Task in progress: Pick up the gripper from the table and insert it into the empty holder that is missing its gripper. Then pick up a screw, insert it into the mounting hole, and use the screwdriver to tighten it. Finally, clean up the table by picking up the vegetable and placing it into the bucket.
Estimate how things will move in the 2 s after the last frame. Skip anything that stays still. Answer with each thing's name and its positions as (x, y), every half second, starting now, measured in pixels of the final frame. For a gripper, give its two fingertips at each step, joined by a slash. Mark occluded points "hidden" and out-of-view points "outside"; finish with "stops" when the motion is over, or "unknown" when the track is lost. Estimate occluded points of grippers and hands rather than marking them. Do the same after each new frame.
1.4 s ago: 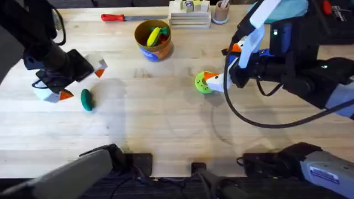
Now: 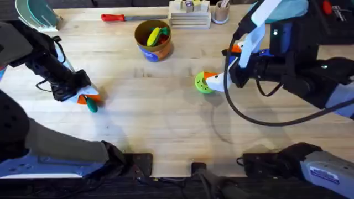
dark green toy cucumber: (90, 102) (114, 44) (138, 31) (145, 32) (146, 34)
left gripper: (87, 104)/(100, 99) (109, 42)/(122, 41) (134, 27)/(147, 27) (132, 24)/(159, 26) (127, 22)/(164, 26)
right gripper: (204, 78)/(204, 74) (204, 78)/(204, 74) (204, 82)/(204, 78) (207, 75)/(208, 71) (210, 69)/(210, 65)

